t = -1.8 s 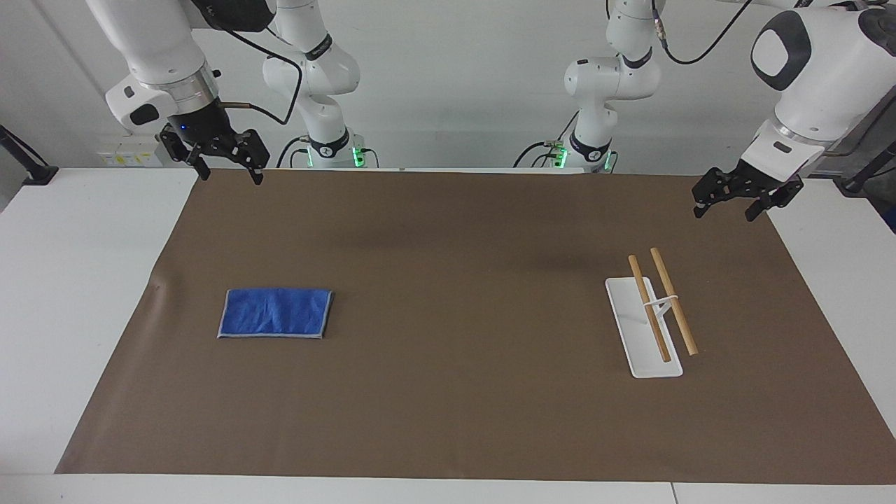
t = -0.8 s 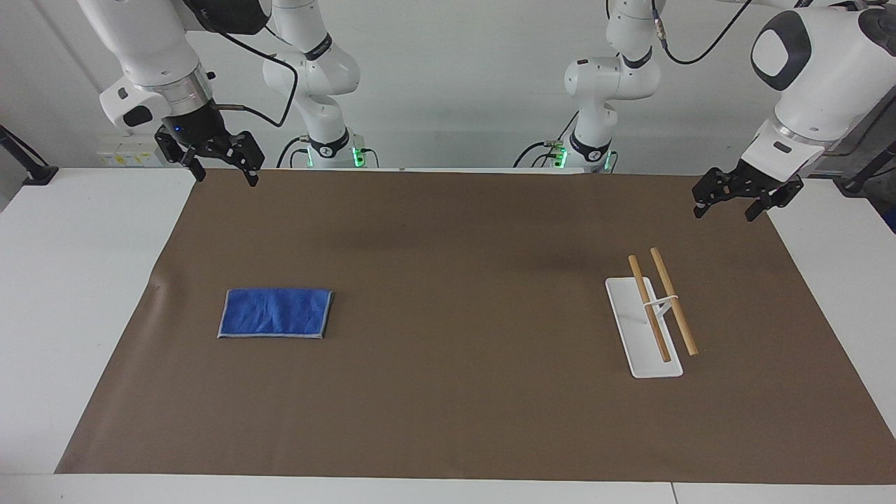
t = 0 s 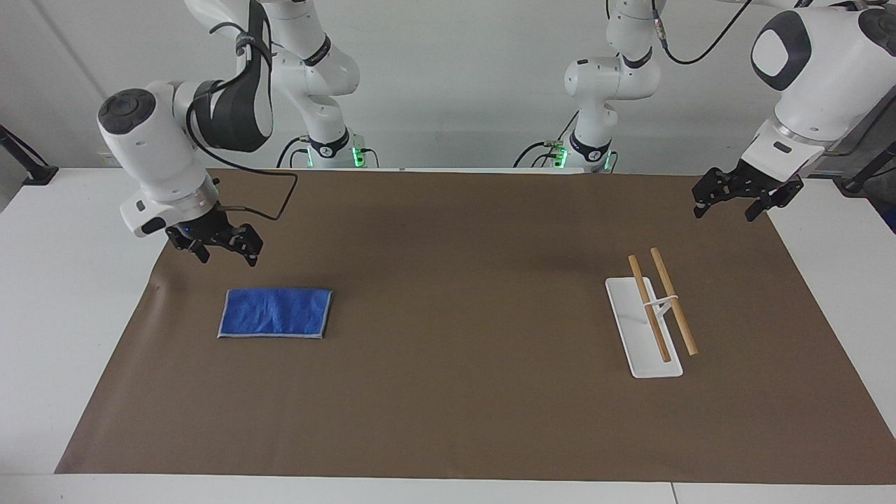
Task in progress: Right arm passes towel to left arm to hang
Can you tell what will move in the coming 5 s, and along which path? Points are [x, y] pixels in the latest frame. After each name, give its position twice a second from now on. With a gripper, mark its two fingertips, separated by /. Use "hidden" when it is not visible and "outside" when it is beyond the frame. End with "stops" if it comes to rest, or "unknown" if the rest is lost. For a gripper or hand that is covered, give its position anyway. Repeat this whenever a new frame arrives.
blue towel: [276, 314] [276, 314] [276, 314] [277, 314] [277, 318] [278, 321] [281, 312] [384, 275] [442, 249] [477, 237] [498, 229]
robot's left gripper: [700, 213]/[748, 216] [700, 213]/[748, 216] [700, 213]/[748, 216] [700, 213]/[748, 216] [700, 213]/[748, 216] [700, 213]/[748, 216] [700, 213]/[748, 216] [700, 213]/[748, 216] [700, 213]/[748, 216] [692, 213]/[740, 217] [668, 203]/[716, 210]
robot's right gripper: [208, 257]/[253, 261] [229, 303]/[269, 305] [247, 315]/[285, 316] [258, 320]/[296, 320] [268, 322]/[285, 322] [266, 318]/[268, 318] [300, 293]/[302, 293] [376, 268]/[378, 268] [431, 245]/[432, 244] [481, 228]/[482, 228] [487, 225]/[488, 224]

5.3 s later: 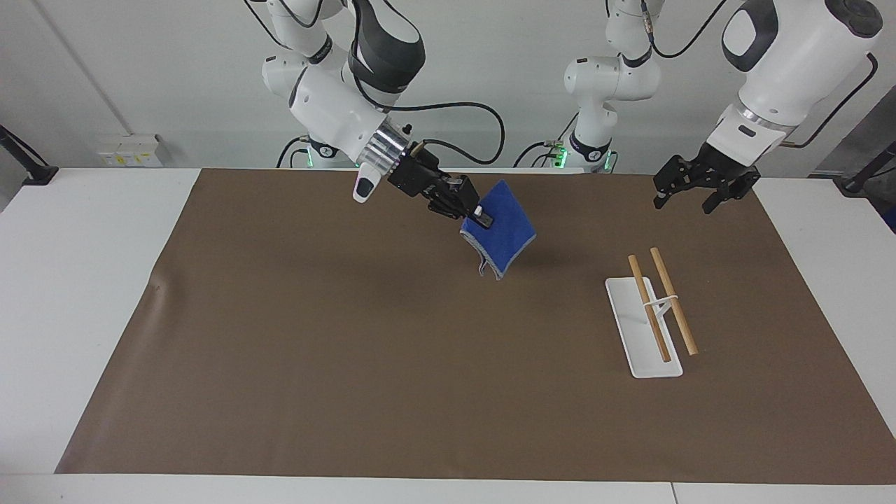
blue towel: [498, 228] [498, 228] [498, 227] [498, 227] [498, 227] [498, 227] [501, 227] [521, 236] [548, 249] [578, 274] [665, 289]
robot's left gripper: [657, 211]/[699, 211] [634, 243]/[653, 229] [590, 241]/[601, 223] [548, 238]/[553, 219] [520, 230]/[521, 214] [528, 234]/[523, 221] [520, 234]/[519, 230] [525, 235]/[525, 235] [545, 246]/[546, 246] [593, 273]/[593, 273] [694, 287]/[694, 286]
robot's right gripper: [488, 224]/[489, 224] [488, 224]/[489, 223] [488, 222]/[489, 222] [488, 222]/[489, 222] [488, 222]/[489, 222] [488, 222]/[489, 222] [488, 222]/[489, 221] [489, 221]/[490, 220] [472, 221]/[492, 211] [403, 212]/[435, 202] [346, 211]/[383, 209]

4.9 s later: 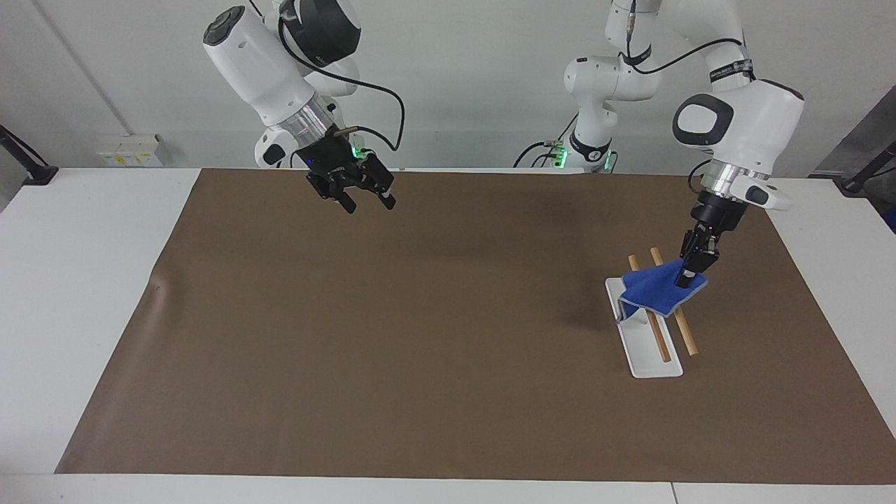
blue towel: [661, 288] [676, 292] [682, 295] [666, 299] [652, 302] stops
robot's left gripper: [680, 285]/[680, 284] [730, 292]/[730, 292] [718, 292]/[718, 292] [701, 291]/[701, 291] [703, 296]/[694, 278] [745, 266]/[751, 243] [753, 226]/[777, 206] [713, 208]/[753, 197] [688, 201]/[734, 195] [681, 203]/[728, 199] [681, 202]/[728, 198]
robot's right gripper: [355, 210]/[391, 206] [307, 210]/[348, 212] [243, 194]/[287, 202] [221, 190]/[268, 198] [207, 194]/[254, 204] [207, 193]/[256, 202] [219, 193]/[266, 200] stops

